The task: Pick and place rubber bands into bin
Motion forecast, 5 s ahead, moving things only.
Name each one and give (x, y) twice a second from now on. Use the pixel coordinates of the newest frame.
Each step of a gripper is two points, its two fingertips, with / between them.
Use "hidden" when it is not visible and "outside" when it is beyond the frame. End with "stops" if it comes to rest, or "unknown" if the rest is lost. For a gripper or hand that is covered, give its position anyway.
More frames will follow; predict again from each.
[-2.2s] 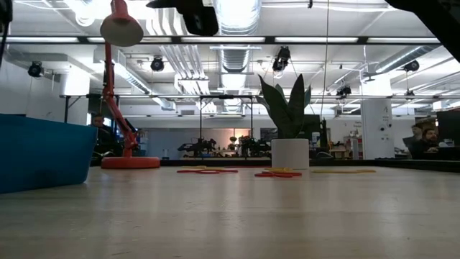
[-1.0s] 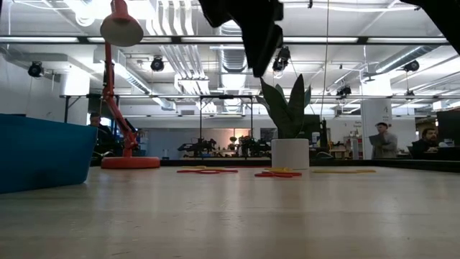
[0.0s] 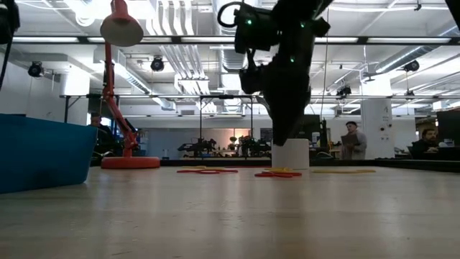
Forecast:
red rubber band: (278, 175) (278, 175) (278, 175) (276, 173) (229, 149) (136, 54) (129, 41) (123, 40) (126, 38) (154, 50) (53, 58)
robot's left gripper: outside outside outside outside outside (56, 15)/outside (90, 9)/outside (122, 19)/(118, 3) (156, 33)/(155, 24) (155, 35)/(155, 35) (34, 29)/(34, 29)
robot's right gripper: (277, 145)/(279, 146) (273, 167)/(272, 166) (280, 185)/(279, 184) (274, 192)/(274, 191) (221, 143)/(221, 143) (153, 16)/(153, 16) (140, 4)/(140, 4) (139, 1)/(139, 1) (139, 1)/(139, 1) (143, 7)/(144, 7) (162, 17)/(169, 34)

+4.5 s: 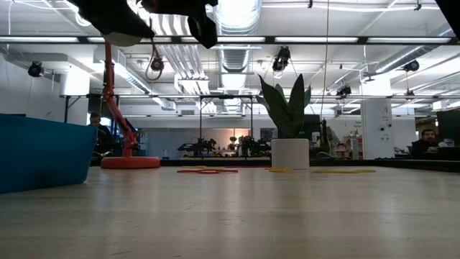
red rubber band: (154, 50) (53, 58) hidden hidden hidden hidden hidden hidden hidden hidden hidden
red rubber band: (208, 171) (208, 171) (208, 171) (208, 171) (208, 171) (208, 171) (208, 171) (208, 171) (208, 171) (208, 171) (176, 132)
robot's left gripper: (155, 35)/(155, 35) (34, 29)/(34, 29) outside outside outside (94, 41)/(93, 28) (178, 85)/(176, 84) (204, 151)/(200, 153) (206, 160)/(202, 160) (203, 175)/(198, 176) (185, 180)/(185, 180)
robot's right gripper: (143, 7)/(144, 7) (162, 17)/(169, 34) (180, 44)/(187, 58) (208, 111)/(206, 112) (224, 149)/(225, 149) (245, 114)/(249, 118) (299, 69)/(302, 74) (362, 84)/(359, 85) (378, 93)/(383, 98) (369, 100)/(375, 102) (368, 100)/(376, 102)

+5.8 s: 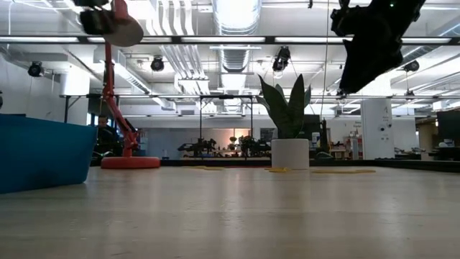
red rubber band: (92, 26) (34, 26) hidden hidden hidden hidden hidden hidden hidden hidden hidden
robot's left gripper: (97, 10)/(97, 10) (12, 14)/(12, 14) outside (155, 69)/(149, 66) (194, 134)/(190, 135) (205, 152)/(202, 153) (203, 166)/(200, 167) (207, 166)/(204, 168) (202, 169)/(201, 169) (200, 156)/(200, 156) (216, 160)/(215, 160)
robot's right gripper: (343, 92)/(351, 95) (325, 89)/(333, 92) (329, 91)/(335, 94) (327, 95)/(333, 97) (328, 95)/(336, 99) stops

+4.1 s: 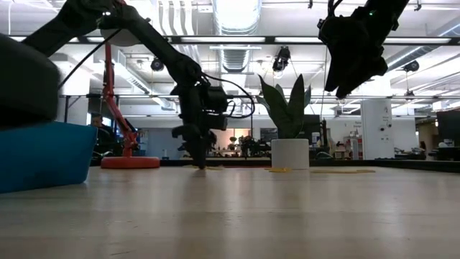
yellow rubber band: (204, 168) (206, 168) (208, 168) (208, 168) (208, 168) (207, 168) (201, 160) (151, 81) (75, 22) hidden hidden
robot's left gripper: (200, 170)/(200, 170) (210, 151)/(210, 151) (216, 161)/(215, 161) (221, 159)/(219, 160) (217, 166)/(216, 166) (209, 168)/(209, 168) (203, 164)/(203, 164) (192, 87)/(192, 87) outside outside outside
robot's right gripper: (328, 94)/(337, 99) (327, 94)/(336, 99) (328, 95)/(337, 100) (328, 95)/(337, 100) (329, 97)/(339, 102) (330, 99)/(339, 103) (330, 99)/(339, 103) (331, 102)/(340, 105) (334, 107)/(343, 109) (329, 104)/(338, 107) (329, 104)/(336, 107)

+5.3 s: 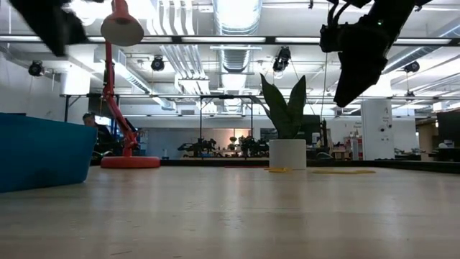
robot's left gripper: (59, 57)/(59, 57) (201, 84)/(202, 82) (243, 132)/(246, 132) (234, 140)/(236, 140) (223, 99)/(226, 101) (236, 120)/(241, 117) (228, 153)/(234, 152) (227, 160)/(234, 157) (236, 158)/(243, 153) (236, 162)/(243, 156) (232, 162)/(240, 157)
robot's right gripper: (336, 105)/(339, 109) (335, 104)/(340, 110) (333, 104)/(343, 111) (336, 106)/(346, 112) (336, 107)/(345, 112) (336, 108)/(346, 113) stops

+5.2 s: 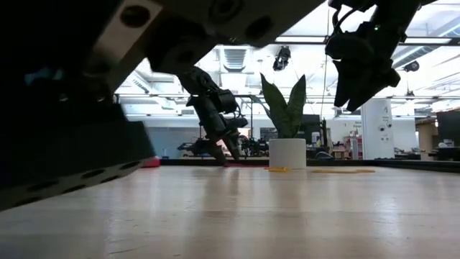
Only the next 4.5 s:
red rubber band: (245, 166) (239, 167) (218, 168) (211, 169) (211, 169) (210, 169) (209, 169) (208, 169) (203, 164) (177, 119)
robot's left gripper: (228, 163)/(237, 159) (219, 166)/(228, 161) (194, 165)/(205, 161) (221, 138)/(229, 133) (209, 157)/(216, 156) (205, 171)/(213, 170) (209, 174)/(216, 174) (203, 185)/(207, 186) (206, 177)/(206, 177) (175, 109)/(175, 109)

